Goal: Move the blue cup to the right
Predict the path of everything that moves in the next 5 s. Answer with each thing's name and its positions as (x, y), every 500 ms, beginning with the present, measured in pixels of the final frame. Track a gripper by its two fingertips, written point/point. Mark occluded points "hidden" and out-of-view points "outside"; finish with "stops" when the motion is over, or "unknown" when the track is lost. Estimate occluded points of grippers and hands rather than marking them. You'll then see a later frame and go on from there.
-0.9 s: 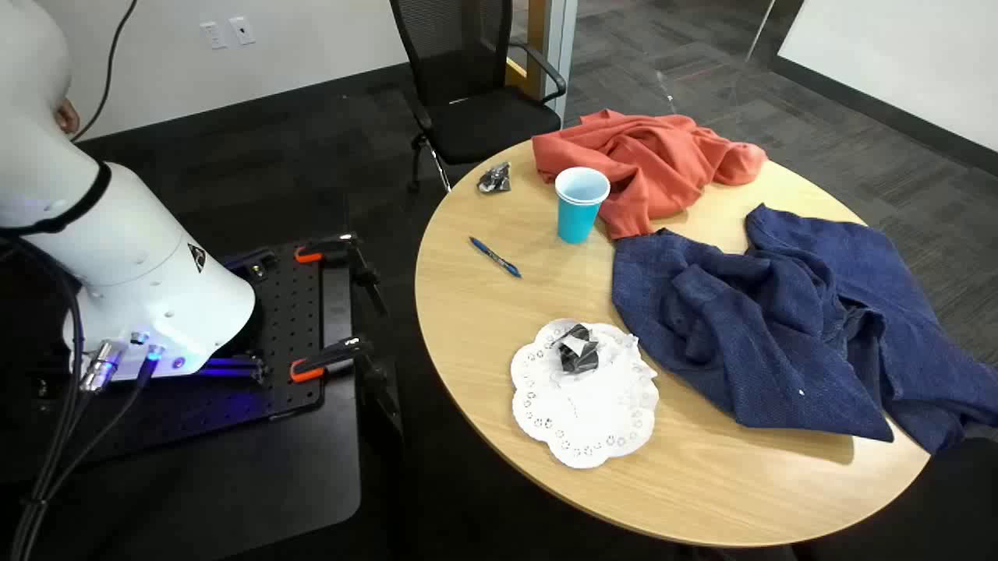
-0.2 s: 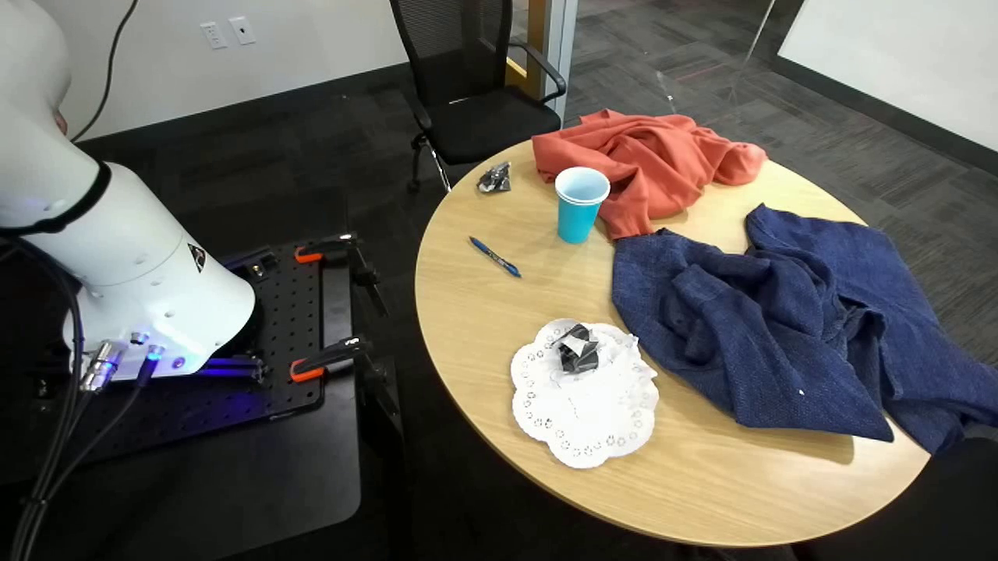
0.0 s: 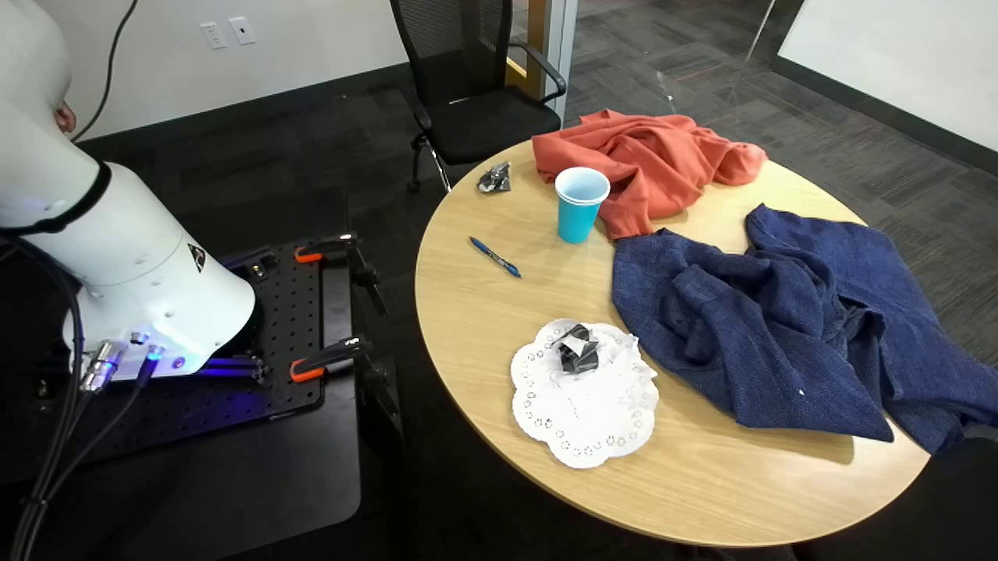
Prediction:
gripper: outside outside (565, 3)/outside (559, 54)/(552, 34) (564, 61)/(557, 40) (574, 119)/(573, 88) (578, 166)/(579, 133) (573, 198)/(576, 165) (566, 219)/(575, 188) (567, 224)/(573, 203) (575, 212)/(576, 209)

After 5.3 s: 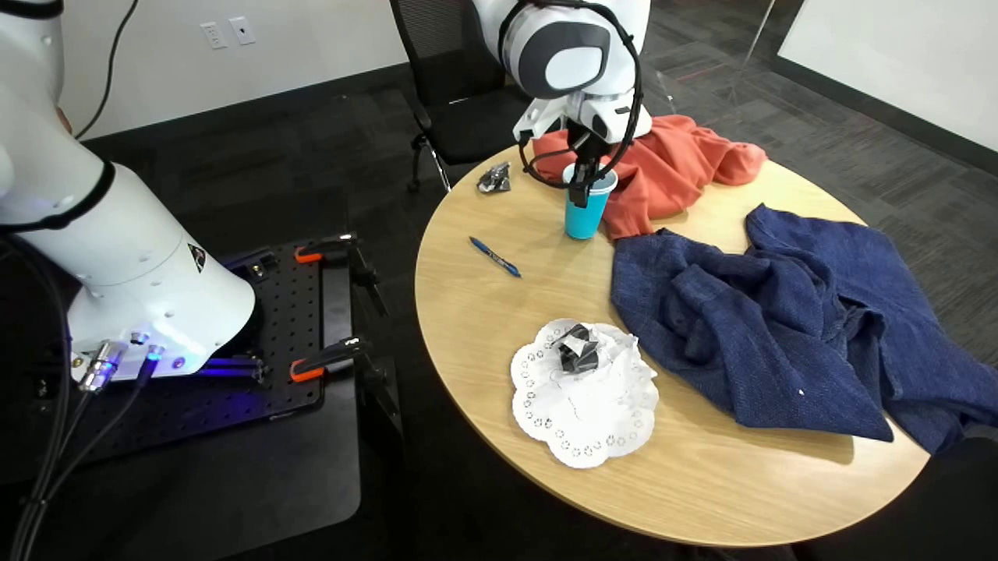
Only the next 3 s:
blue cup: (588, 199) (585, 222) (582, 245) (581, 265) (585, 272) stops
gripper: (581, 206)/(581, 205) (584, 213)/(585, 212) (561, 246)/(563, 245) (557, 271)/(560, 270) (557, 279)/(563, 277) (549, 280)/(584, 264) (541, 259)/(593, 228)

